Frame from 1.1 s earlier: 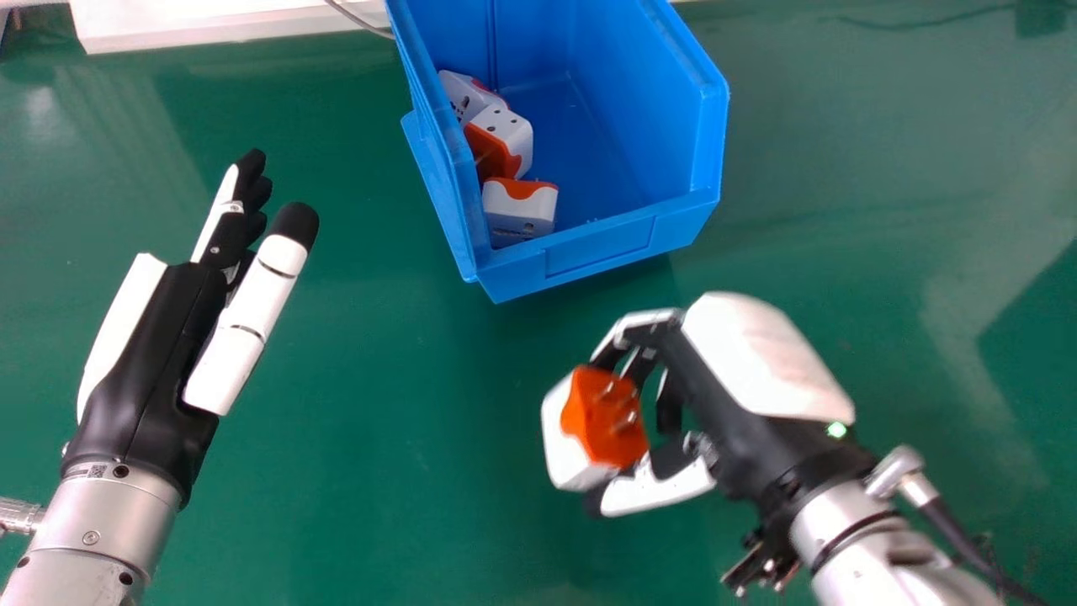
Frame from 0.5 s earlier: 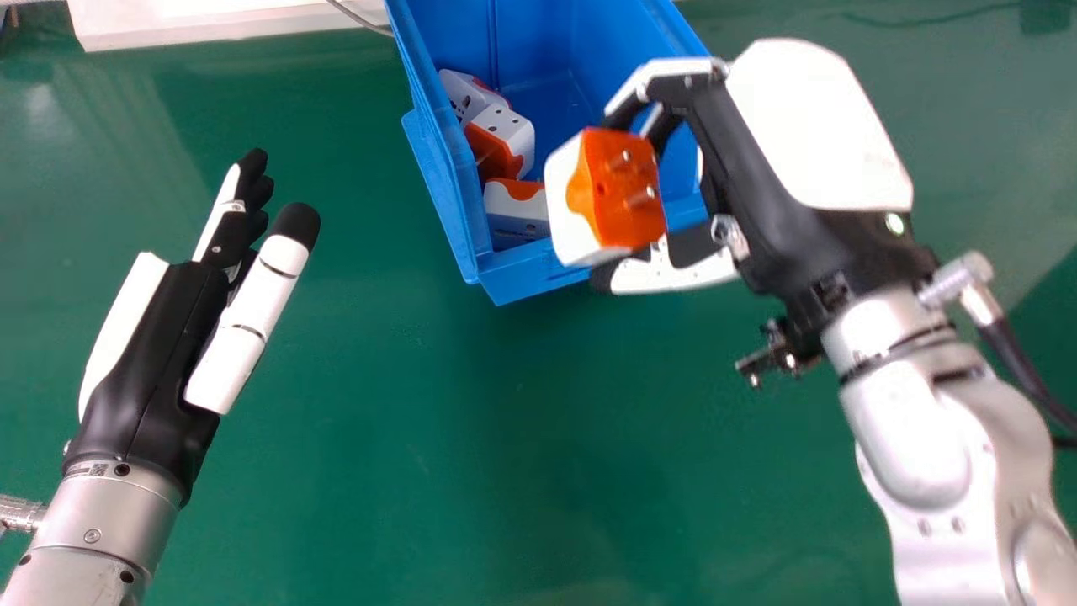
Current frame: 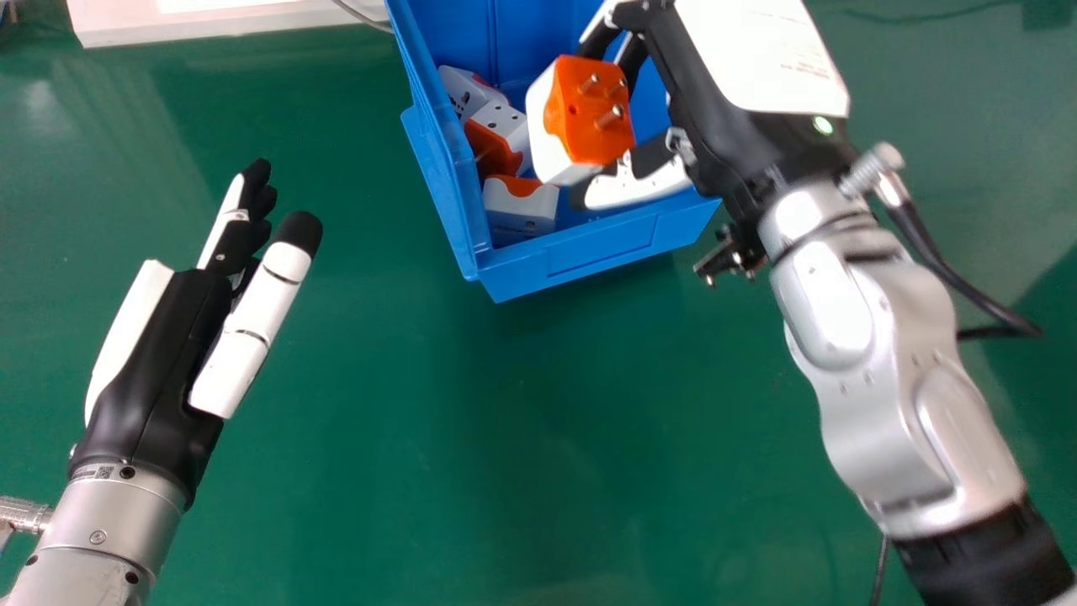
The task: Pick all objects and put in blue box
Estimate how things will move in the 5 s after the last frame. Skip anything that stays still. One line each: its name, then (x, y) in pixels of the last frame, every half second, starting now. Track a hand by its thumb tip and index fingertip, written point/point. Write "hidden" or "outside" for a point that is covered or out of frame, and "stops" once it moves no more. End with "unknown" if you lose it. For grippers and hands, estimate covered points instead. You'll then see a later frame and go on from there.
white and orange plug adapter: (579, 120) (577, 81) (574, 61) (572, 80) (571, 98) (561, 112) (564, 101) (567, 89) (563, 90) (559, 95) (555, 99)
left robot hand: (306, 219)/(261, 165) (310, 226)/(266, 168) (320, 231)/(274, 170) (324, 231)/(277, 170) (328, 231)/(280, 170) (330, 229)/(282, 168) (330, 227)/(283, 167) (330, 222)/(284, 163) (324, 225)/(280, 166) (314, 235)/(273, 176) (305, 246)/(266, 187)
right robot hand: (577, 197)/(584, 57) (587, 146)/(581, 24) (597, 126)/(579, 8) (595, 144)/(577, 25) (593, 161)/(576, 42) (567, 170)/(573, 52) (537, 169)/(569, 34) (518, 167)/(567, 12) (554, 211)/(621, 53) (623, 284)/(713, 129) (693, 357)/(806, 205)

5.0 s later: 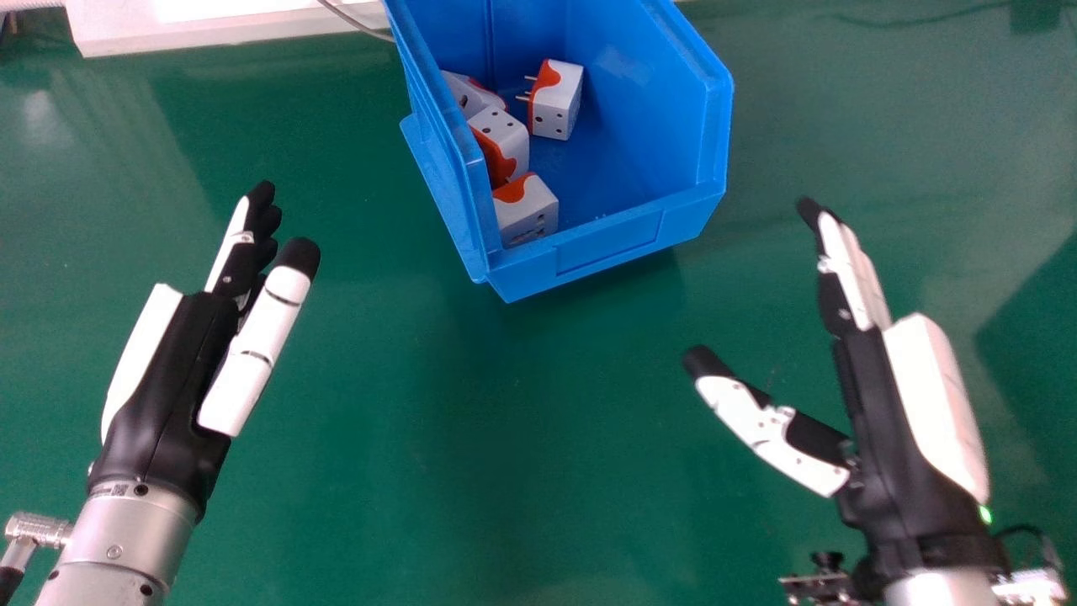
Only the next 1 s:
left robot hand: (305, 246)/(266, 187) (285, 255)/(259, 193) (262, 249)/(254, 190)
right robot hand: (693, 357)/(806, 205) (753, 356)/(843, 236) (843, 360)/(890, 278)

